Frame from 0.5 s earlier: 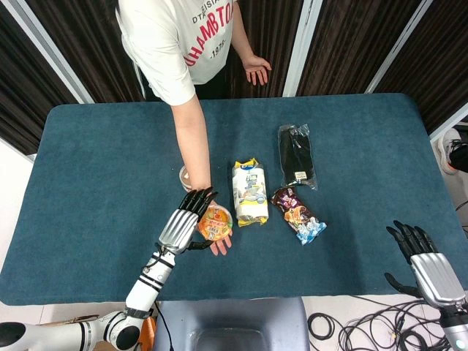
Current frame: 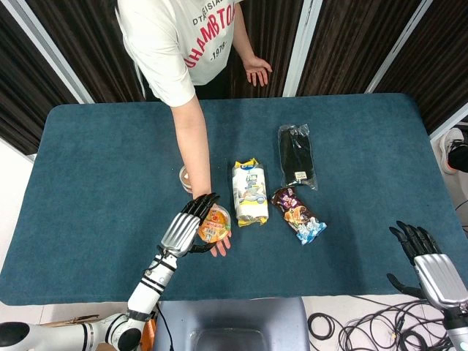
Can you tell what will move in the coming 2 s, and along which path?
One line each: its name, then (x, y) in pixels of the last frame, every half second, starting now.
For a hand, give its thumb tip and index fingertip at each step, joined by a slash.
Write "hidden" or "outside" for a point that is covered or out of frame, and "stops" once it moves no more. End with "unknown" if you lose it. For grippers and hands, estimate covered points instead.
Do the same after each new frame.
orange-lidded jelly cup: (214, 224) (215, 227) (156, 227) (121, 242) (122, 251)
left robot hand: (216, 244)/(219, 197) (216, 246)/(223, 208) (157, 247)/(164, 205) (127, 260)/(125, 219) (129, 268)/(123, 223)
right robot hand: (388, 274)/(390, 227) (387, 274)/(388, 227) (382, 275)/(382, 229) (379, 276)/(379, 230) (379, 276)/(378, 230)

